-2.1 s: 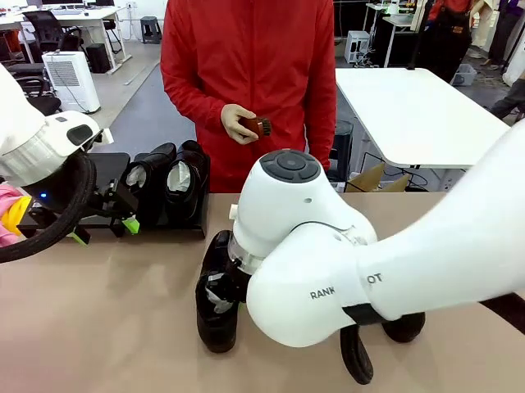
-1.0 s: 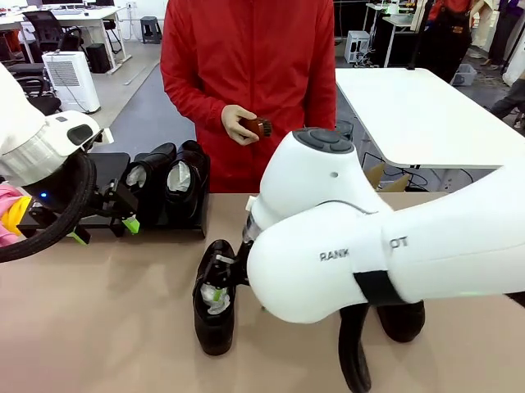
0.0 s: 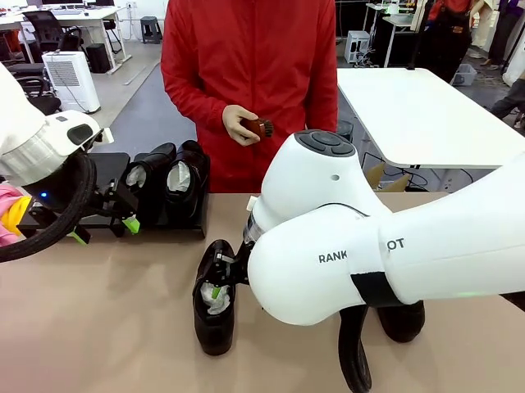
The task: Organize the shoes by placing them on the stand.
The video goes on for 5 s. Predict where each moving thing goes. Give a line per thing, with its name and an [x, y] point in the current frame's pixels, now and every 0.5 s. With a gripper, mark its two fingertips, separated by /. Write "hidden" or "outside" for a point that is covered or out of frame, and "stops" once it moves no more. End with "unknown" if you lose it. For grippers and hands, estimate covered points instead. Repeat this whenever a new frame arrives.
black leather shoe: [215, 298] [215, 298] [215, 298] [215, 298] [215, 298] [215, 298] [215, 298] [216, 298] [219, 297] [197, 262] [125, 208]
robot's left gripper: [135, 229]/[89, 238] [168, 238]/[121, 246] [231, 245]/[179, 255] [249, 260]/[197, 267] [266, 283]/[218, 285] [272, 293]/[227, 295] [267, 295]/[224, 296] [253, 299]/[230, 298] [242, 299]/[240, 299] [233, 280]/[231, 280] [140, 200]/[137, 200]
robot's right gripper: [262, 308]/[215, 294] [320, 281]/[275, 259] [370, 263]/[330, 232] [365, 267]/[324, 237] stops

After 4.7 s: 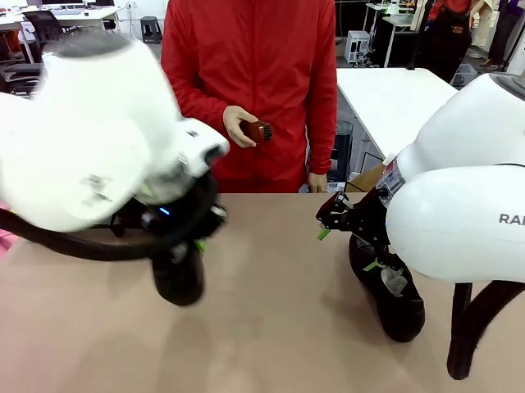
black leather shoe: [182, 238] [87, 188] [60, 195] [56, 185] [51, 173] [49, 175] [49, 177] stops
robot's left gripper: [208, 251]/[206, 251] [99, 190]/[97, 190] [73, 198]/[71, 198] [75, 200]/[73, 200] [63, 175]/[61, 175] [59, 180]/[58, 179] [58, 177]/[56, 177] [60, 179]/[58, 179] [66, 177]/[50, 174] [67, 170]/[42, 167] [70, 175]/[45, 172]

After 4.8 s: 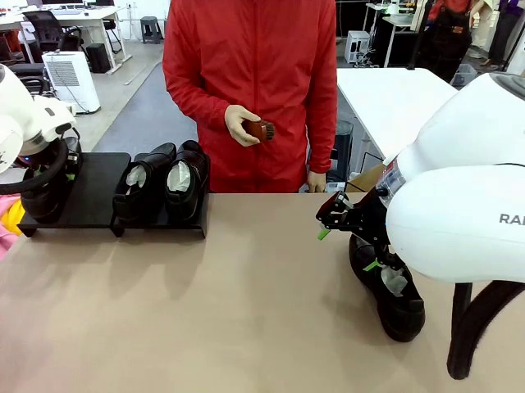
robot's left gripper: [70, 175]/[45, 172] [59, 155]/[32, 150] [33, 90]/outside [92, 156]/[65, 147] [103, 174]/[79, 163] [107, 193]/[83, 185] stops
robot's right gripper: [365, 267]/[324, 236] [365, 267]/[324, 236] [365, 267]/[324, 236] [365, 266]/[324, 236] [365, 267]/[324, 236] [369, 269]/[326, 241] [402, 260]/[354, 250] [410, 272]/[365, 271] [400, 284]/[356, 284] [390, 292]/[347, 290] [383, 299]/[347, 297]

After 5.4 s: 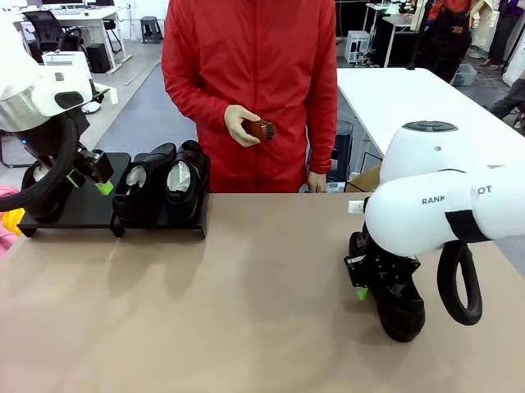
black leather shoe: [388, 287] [389, 286] [358, 257] [319, 251] [279, 263] [254, 274] [251, 281] stops
robot's right gripper: [381, 297]/[362, 297] [379, 296]/[377, 296] [355, 270]/[353, 270] [268, 257]/[265, 256] [242, 276]/[240, 276] [237, 280]/[234, 280] [244, 281]/[225, 278] [254, 275]/[214, 264] [258, 278]/[214, 268] [257, 277]/[213, 266] [270, 252]/[224, 241]

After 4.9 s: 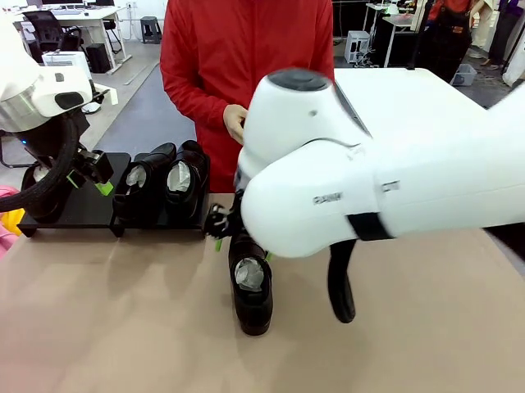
black leather shoe: [251, 282] [251, 282] [251, 282] [251, 282] [251, 282] [251, 282] [251, 282] [251, 282] [255, 281] [253, 283] [247, 239]
robot's left gripper: [107, 190]/[83, 183] [125, 187]/[99, 180] [168, 218]/[136, 219] [188, 245]/[155, 244] [233, 275]/[203, 281] [247, 282]/[219, 287] [246, 283]/[219, 288] [246, 292]/[222, 295] [245, 292]/[239, 293] [240, 294]/[238, 294] [232, 255]/[230, 255]
robot's right gripper: [263, 260]/[217, 249] [328, 241]/[284, 226] [358, 256]/[316, 237] stops

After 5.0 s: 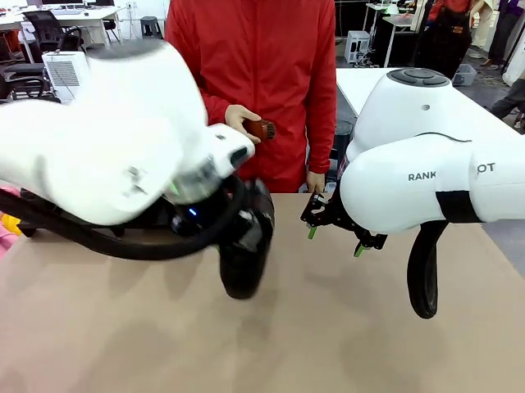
black leather shoe: [247, 239] [201, 217] [161, 197] [136, 179] [87, 152] [84, 170] [84, 171] [88, 176] [92, 181] stops
robot's left gripper: [232, 255]/[230, 255] [155, 210]/[153, 210] [142, 213]/[140, 213] [113, 190]/[111, 190] [63, 172]/[62, 172] [63, 183]/[61, 183] [64, 185]/[62, 185] [68, 182]/[67, 182] [75, 184]/[67, 185] [83, 177]/[55, 178] [75, 163]/[33, 163]

